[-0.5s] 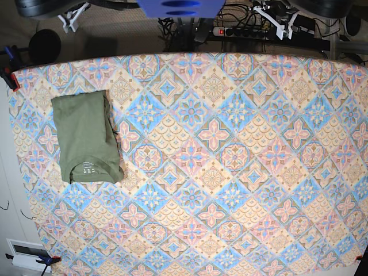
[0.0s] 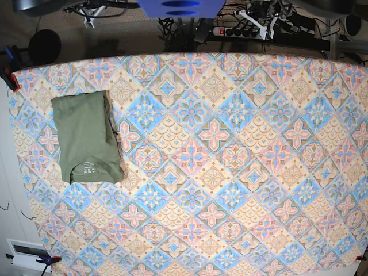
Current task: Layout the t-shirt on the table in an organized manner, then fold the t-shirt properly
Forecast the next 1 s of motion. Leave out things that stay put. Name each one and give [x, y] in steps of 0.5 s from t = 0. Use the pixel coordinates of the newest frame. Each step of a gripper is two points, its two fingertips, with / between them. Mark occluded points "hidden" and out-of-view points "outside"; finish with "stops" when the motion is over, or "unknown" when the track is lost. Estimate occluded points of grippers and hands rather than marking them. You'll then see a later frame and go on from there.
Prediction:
robot's left gripper: [246, 12]/[245, 12] [234, 14]/[234, 14] [229, 27]/[228, 27]
robot's right gripper: outside [127, 6]/[125, 5] [139, 8]/[137, 7]

